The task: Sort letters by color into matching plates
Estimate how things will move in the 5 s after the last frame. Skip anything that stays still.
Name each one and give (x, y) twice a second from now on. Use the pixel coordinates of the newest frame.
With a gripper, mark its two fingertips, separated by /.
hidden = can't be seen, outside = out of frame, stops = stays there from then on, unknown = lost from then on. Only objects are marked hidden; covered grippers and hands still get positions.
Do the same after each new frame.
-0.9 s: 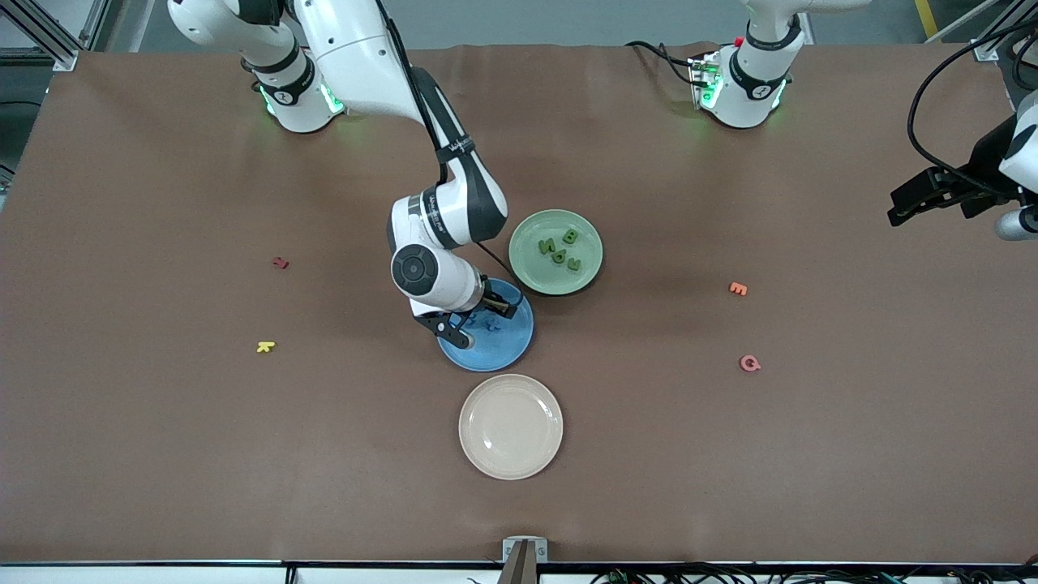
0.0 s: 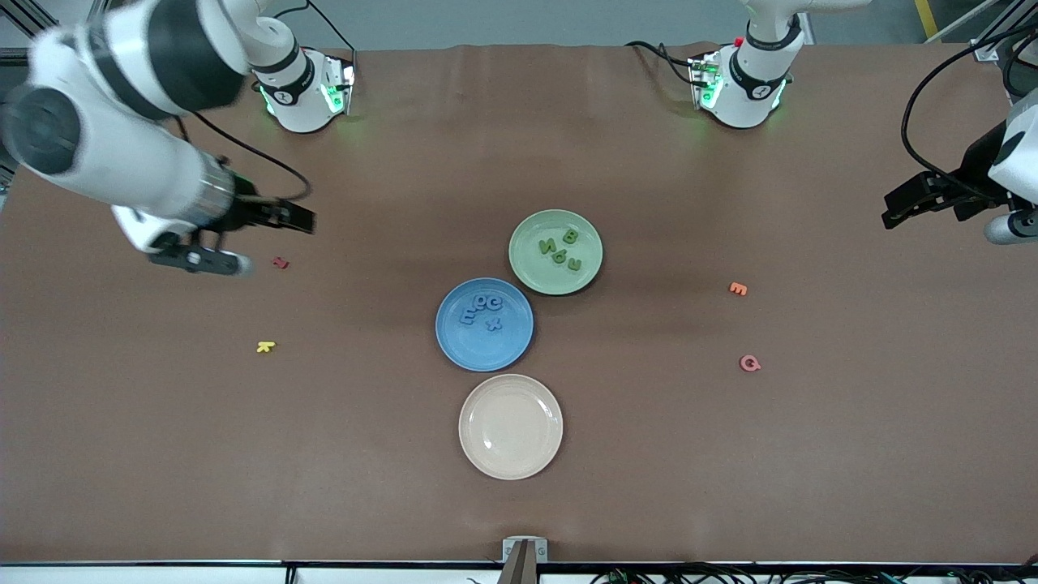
robot's left gripper: (887, 224)/(952, 217) (871, 218)/(937, 213) (852, 211)/(918, 208) (852, 211)/(918, 208) (849, 211)/(915, 208) (849, 210)/(915, 208) (849, 210)/(915, 208) (852, 210)/(919, 207) (853, 210)/(920, 207) (851, 204)/(918, 201) (849, 199)/(915, 196)
robot's right gripper: (261, 221)/(313, 227) (114, 227)/(172, 223) (86, 246)/(153, 242) (87, 247)/(154, 243) (79, 247)/(145, 245) (70, 250)/(135, 248) (51, 249)/(115, 250) (47, 249)/(111, 250) (36, 248)/(102, 249) (29, 247)/(96, 249) (26, 247)/(93, 249)

